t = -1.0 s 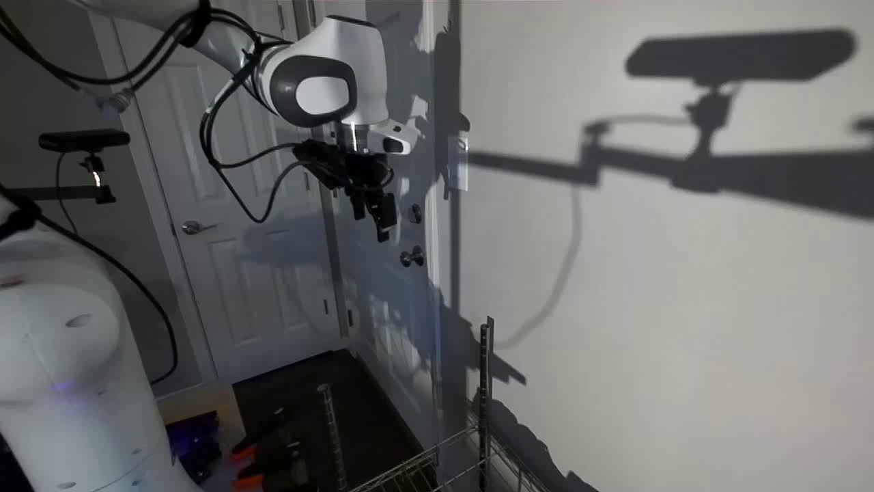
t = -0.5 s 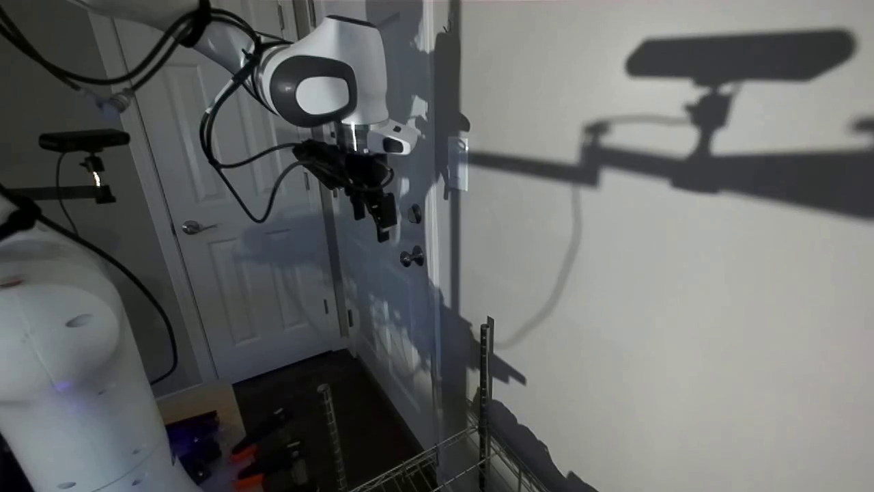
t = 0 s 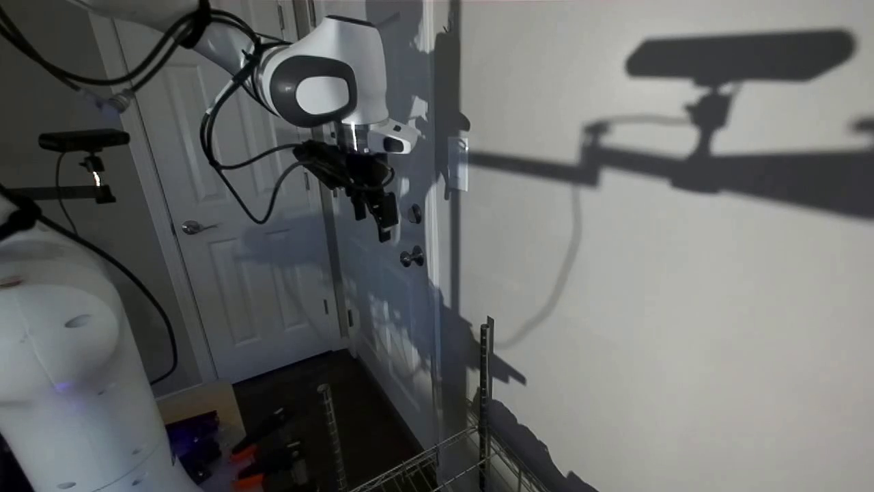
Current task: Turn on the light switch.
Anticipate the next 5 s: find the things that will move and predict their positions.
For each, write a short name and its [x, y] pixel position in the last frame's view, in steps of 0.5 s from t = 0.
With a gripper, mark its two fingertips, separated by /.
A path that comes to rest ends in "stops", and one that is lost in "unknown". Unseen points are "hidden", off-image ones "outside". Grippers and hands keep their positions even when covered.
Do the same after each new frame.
gripper: [384, 240]/[363, 221] [404, 238]/[379, 224] [423, 230]/[395, 220] [430, 217]/[402, 210] [429, 208]/[409, 205] [425, 199]/[420, 199] [430, 187]/[427, 187] [435, 173]/[433, 173] [446, 164]/[444, 165] [451, 160]/[449, 160] [456, 156]/[454, 156]

